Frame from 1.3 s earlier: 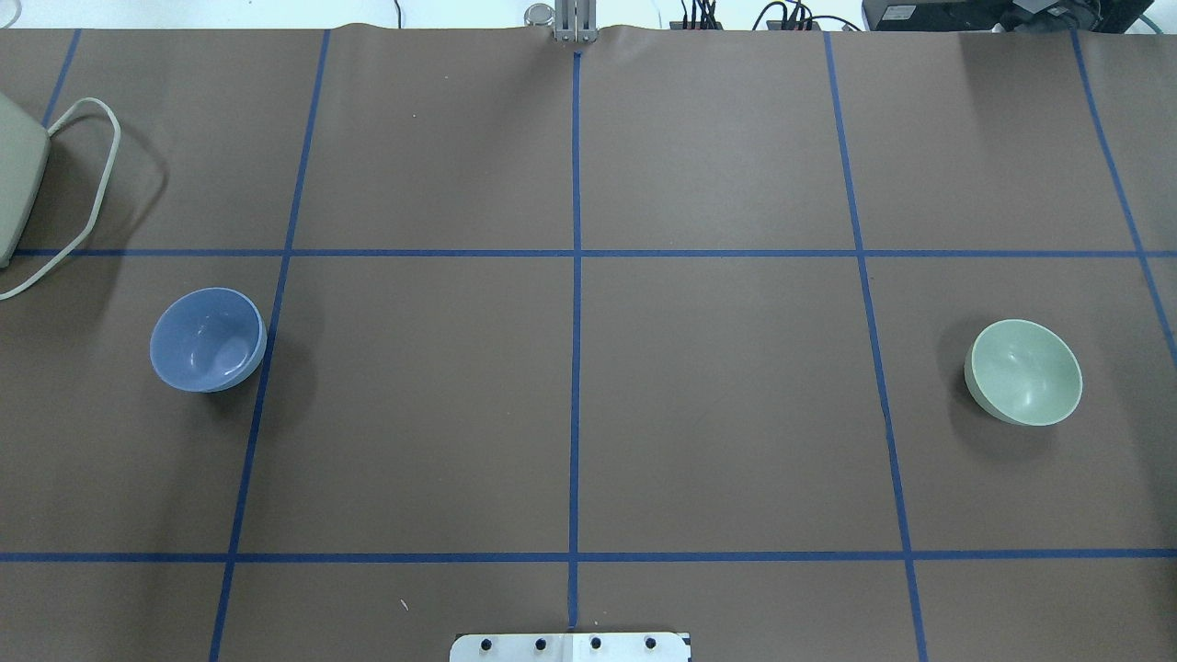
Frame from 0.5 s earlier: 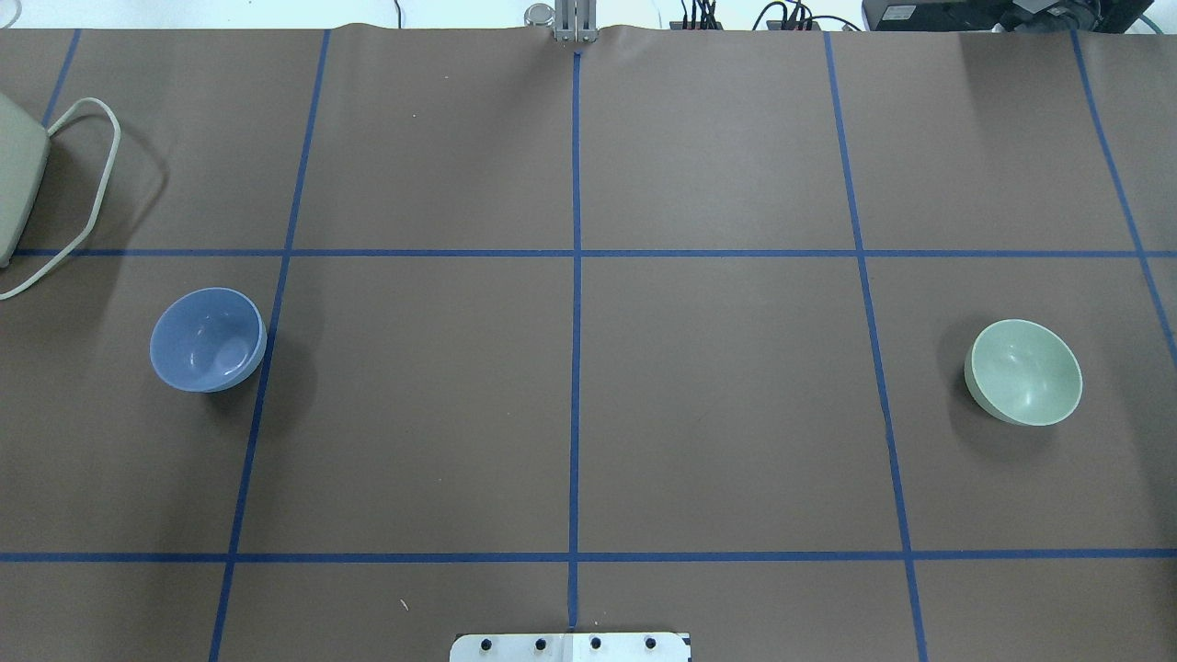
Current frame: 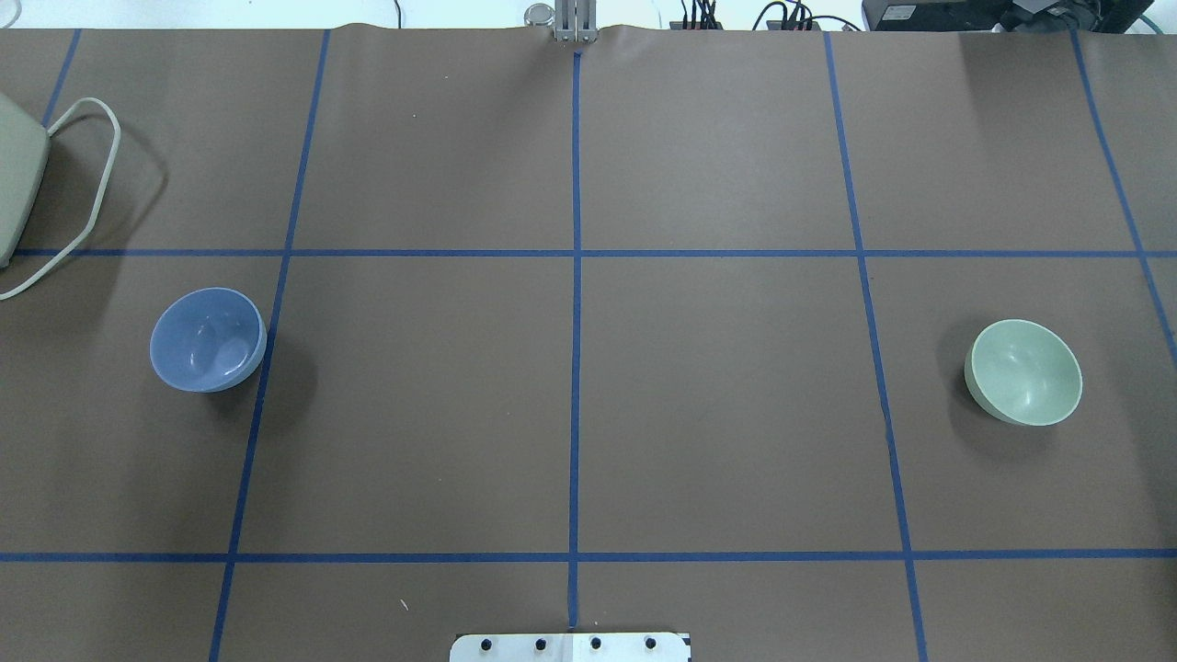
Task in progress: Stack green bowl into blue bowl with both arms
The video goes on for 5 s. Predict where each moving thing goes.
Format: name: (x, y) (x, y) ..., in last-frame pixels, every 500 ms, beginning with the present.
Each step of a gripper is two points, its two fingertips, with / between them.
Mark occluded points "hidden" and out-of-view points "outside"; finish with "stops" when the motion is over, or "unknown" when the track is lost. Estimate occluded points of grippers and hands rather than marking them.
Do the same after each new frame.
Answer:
blue bowl: (208, 340) (208, 340) (208, 340) (209, 340) (224, 338) (281, 316) (423, 296) (548, 320) (581, 336) stops
robot's left gripper: outside outside (24, 231)/(83, 255) (107, 293)/(170, 308) (154, 326)/(195, 337) (210, 316)/(212, 317) (383, 289)/(386, 289) (508, 318)/(511, 319) (532, 329)/(535, 329) (527, 335)/(546, 339) (450, 292)/(515, 309)
robot's right gripper: outside outside (1171, 255)/outside (1144, 259)/outside stops

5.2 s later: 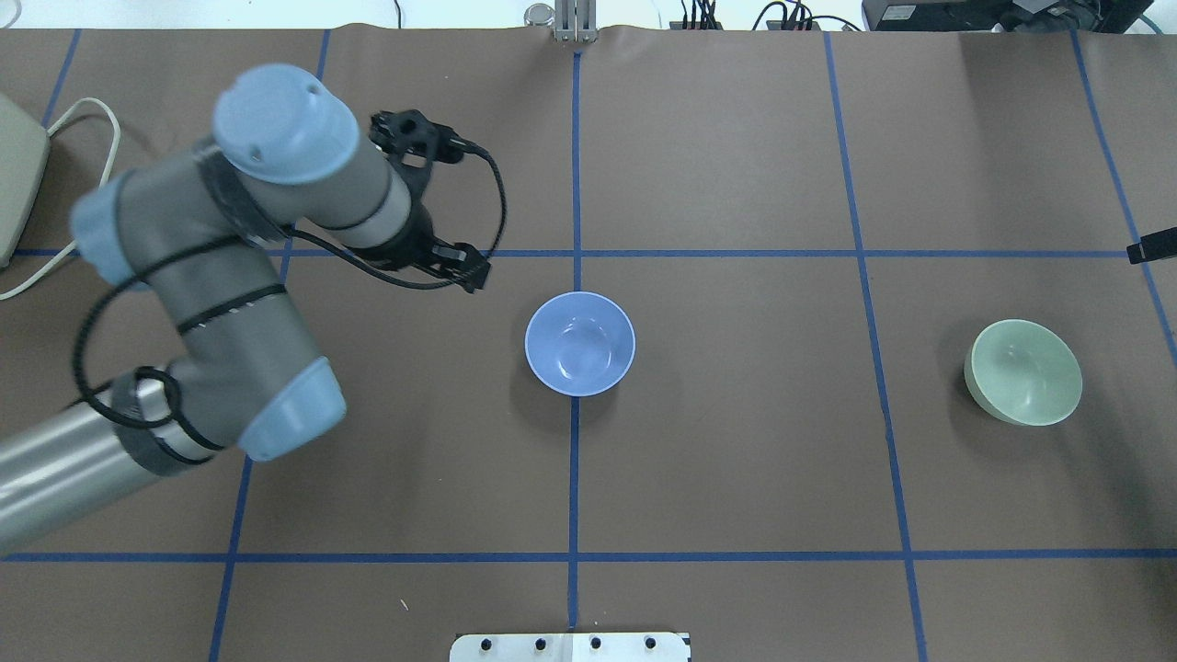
green bowl: (1023, 373) (1023, 373) (1023, 373) (1023, 373) (1023, 373) (1012, 366) (989, 348) (964, 330) (854, 259) (690, 247) (575, 314)
robot's left gripper: (358, 251)/(428, 276) (45, 132)/(109, 178) outside outside outside outside outside outside outside outside outside
robot's right gripper: (1132, 256)/outside (1117, 262)/outside (1080, 270)/(1149, 261) (1047, 295)/(1114, 282) (1041, 347)/(1100, 331) (1048, 359)/(1089, 348) (1060, 355)/(1063, 355) (1010, 320)/(1013, 319) (885, 234)/(888, 234) (743, 251)/(746, 251) (632, 322)/(635, 323)

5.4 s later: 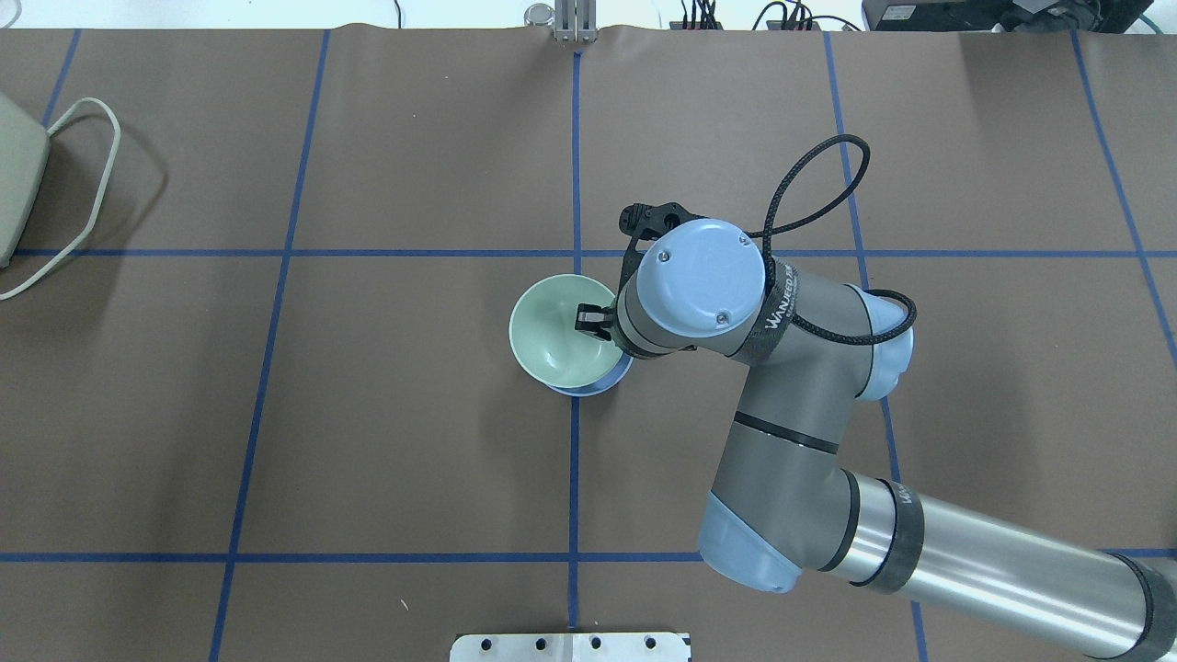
robot's right gripper: (622, 339)/(625, 339) (629, 349)/(632, 350) (628, 351)/(631, 352) (629, 351)/(632, 352) (630, 352)/(633, 352) (614, 341)/(652, 347) (670, 263)/(742, 271) (860, 185)/(932, 181) (1142, 216)/outside outside outside

